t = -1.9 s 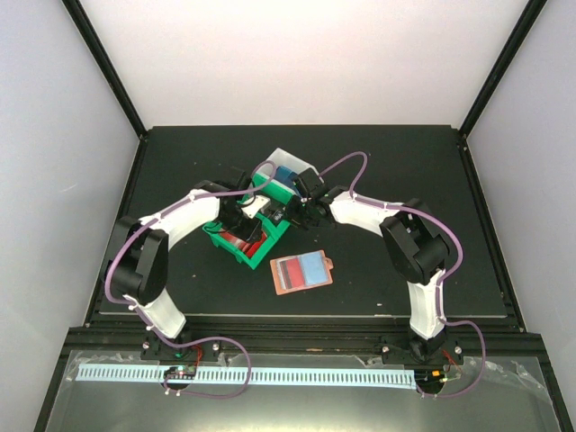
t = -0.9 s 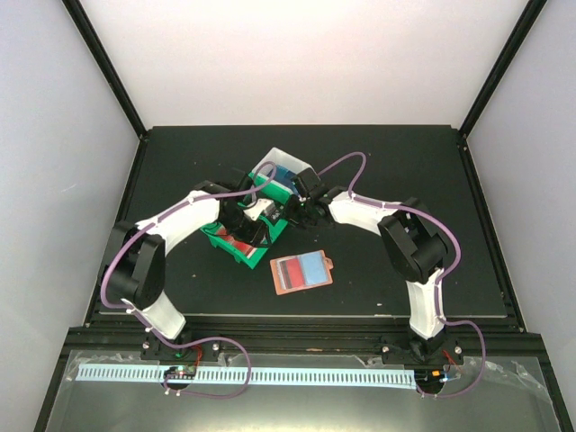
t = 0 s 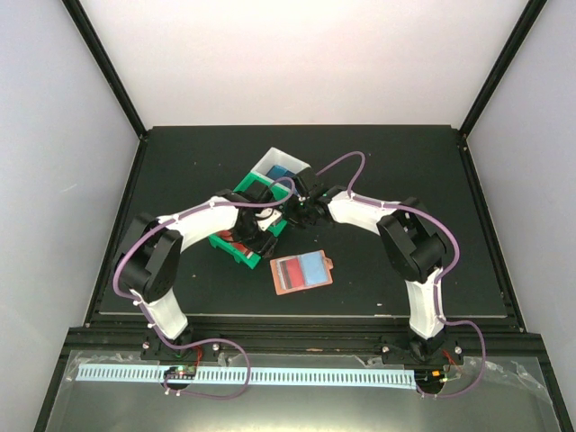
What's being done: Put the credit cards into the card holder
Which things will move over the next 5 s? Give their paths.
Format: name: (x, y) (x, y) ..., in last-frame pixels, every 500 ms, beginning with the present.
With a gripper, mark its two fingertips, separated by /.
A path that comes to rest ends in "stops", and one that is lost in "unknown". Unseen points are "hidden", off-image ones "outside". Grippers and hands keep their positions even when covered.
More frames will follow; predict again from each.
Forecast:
red and white credit card: hidden hidden hidden hidden hidden (247, 240) (257, 228) (278, 210) (280, 218) (286, 231) (313, 262)
robot's left gripper: (253, 244)/(271, 255) (255, 247)/(267, 255) (255, 246)/(266, 253) (256, 247)/(265, 252) (258, 248)/(262, 251) (250, 241)/(250, 241) (254, 218)/(255, 218) (276, 210)/(276, 210) (278, 224)/(278, 224) (280, 235)/(282, 234) (268, 266)/(282, 265)
robot's right gripper: (282, 217)/(289, 221) (282, 216)/(288, 220) (281, 216)/(288, 220) (281, 216)/(287, 220) (281, 216)/(287, 220) (278, 215)/(290, 222) (287, 197)/(305, 204) (289, 221)/(295, 223) (292, 228)/(294, 229) (294, 233)/(294, 233) (322, 263)/(322, 263)

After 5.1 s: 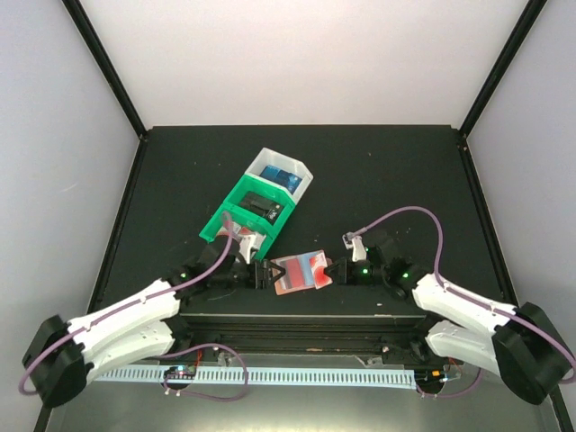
red and white credit card: (320, 270) (311, 267) (307, 269) (302, 271) (296, 272) (291, 274) stops
robot's left gripper: (271, 271)/(284, 271) (284, 275)/(290, 276) (270, 276)/(281, 277) (272, 276)/(281, 276) (272, 276)/(283, 276) (272, 276)/(284, 277) (273, 277)/(284, 278) (264, 276)/(283, 279) (248, 243)/(279, 252) (239, 225)/(268, 237) (242, 228)/(266, 238)
robot's right gripper: (325, 271)/(325, 271) (317, 268)/(317, 268) (309, 271)/(309, 271) (309, 272)/(309, 272) (299, 273)/(299, 273) (293, 271)/(301, 274) (287, 274)/(297, 276) (294, 266)/(308, 267) (298, 248)/(315, 249) (301, 246)/(319, 246) (306, 254)/(323, 255)

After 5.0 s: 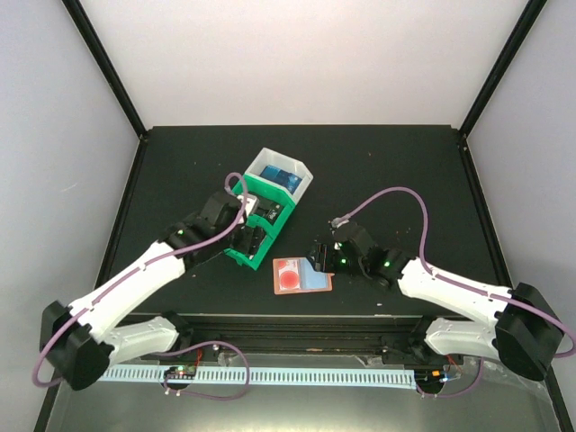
robot's left gripper: (240, 225)/(264, 234) (249, 238)/(273, 250) (254, 249)/(272, 259) (256, 247)/(270, 255) (258, 249)/(267, 254) (248, 242)/(270, 254) (249, 251)/(268, 261) (251, 249)/(268, 259) (251, 249)/(269, 259) (254, 250)/(266, 257) (256, 248)/(266, 254)
robot's right gripper: (307, 254)/(324, 255) (301, 255)/(319, 257) (319, 245)/(335, 250) (318, 248)/(334, 254) (318, 249)/(334, 255) stops

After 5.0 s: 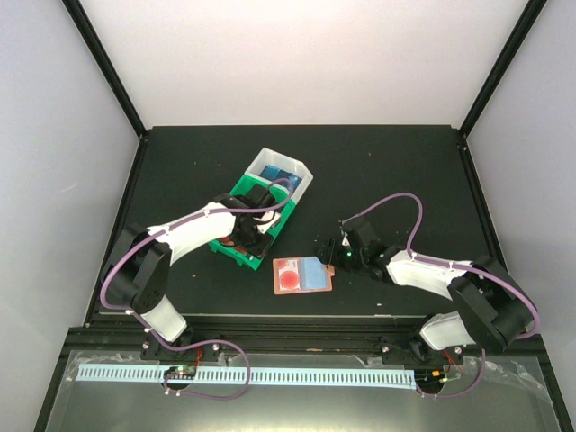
red and white credit card: (243, 241) hidden hidden hidden (248, 244) (252, 245) (255, 247) (255, 247) (257, 245) (258, 238) (251, 236)
robot's left gripper: (254, 247)/(266, 254) (253, 251)/(266, 259) (255, 249)/(267, 256) (255, 251)/(267, 258) (260, 250)/(269, 256) (262, 252)/(265, 254) (261, 248)/(262, 249) (264, 250)/(267, 252) (266, 252)/(266, 253) (260, 239)/(261, 240) (248, 242)/(249, 242)
robot's right gripper: (316, 252)/(331, 257) (316, 253)/(331, 259) (316, 254)/(331, 259) (316, 254)/(331, 259) (316, 254)/(332, 260) (316, 254)/(332, 260) (317, 253)/(332, 258) (303, 252)/(318, 255) (285, 248)/(300, 250) (293, 246)/(309, 249) (281, 244)/(286, 245)

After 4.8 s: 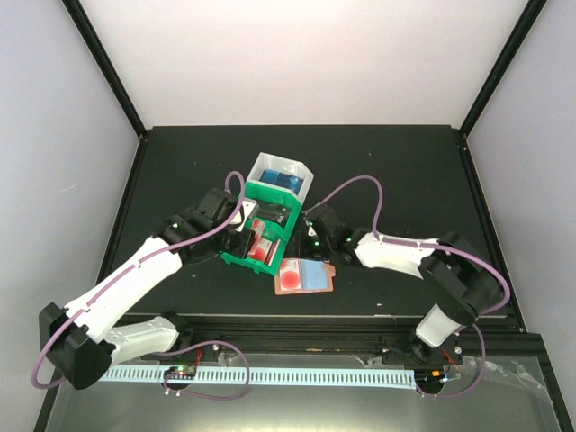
green and white joined bins: (266, 213) (263, 212) (256, 208) stops
red and white credit card: (255, 234) (249, 239) (251, 248) (279, 264) (291, 272) (293, 273) (296, 274) (299, 274) (302, 274) (300, 274) (296, 274)
robot's left gripper: (253, 241)/(253, 241) (245, 244)/(246, 244) (252, 255)/(252, 255) (280, 269)/(280, 269) (292, 275)/(292, 275) (293, 277)/(294, 277) (297, 277)/(297, 277) (300, 278)/(301, 278) (302, 277)/(302, 277) (299, 276)/(300, 276) (297, 278)/(298, 278)
robot's right gripper: (287, 247)/(296, 249) (277, 246)/(281, 247) (268, 242)/(275, 244) (320, 265)/(335, 268) (330, 280)/(347, 280) (324, 278)/(343, 277) (322, 276)/(336, 275) (323, 280)/(338, 280) (324, 277)/(339, 277) (319, 277)/(329, 277) (305, 277)/(315, 277)

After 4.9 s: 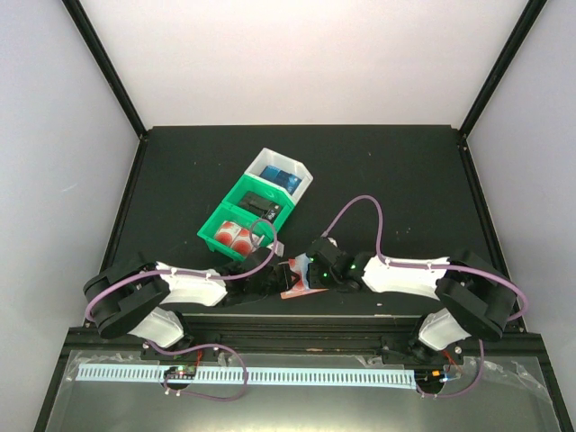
pink card holder with clear sleeves: (304, 276) (295, 275) (286, 274) (284, 274) (282, 274) (281, 274) (282, 274) (282, 274) (282, 274) (285, 274) (288, 274)
red and white credit card: (298, 274) (283, 272) (268, 269) (260, 262) (260, 254) (275, 252) (293, 257) (299, 266) (302, 272) (297, 273) (292, 274)
robot's left gripper: (298, 278)/(298, 277) (287, 275)/(288, 274) (270, 271)/(270, 271) (252, 262)/(253, 262) (248, 256)/(248, 255) (280, 255)/(280, 255) (291, 259)/(291, 259) (268, 262)/(283, 263) (243, 275)/(264, 273) (261, 280)/(268, 280) (263, 283)/(270, 283)
robot's right gripper: (307, 277)/(317, 276) (292, 280)/(304, 280) (280, 278)/(293, 278) (266, 272)/(279, 272) (278, 272)/(291, 271) (295, 261)/(309, 260) (294, 251)/(297, 250) (300, 255)/(300, 255) (306, 271)/(306, 271) (302, 270)/(302, 270) (296, 271)/(296, 271)

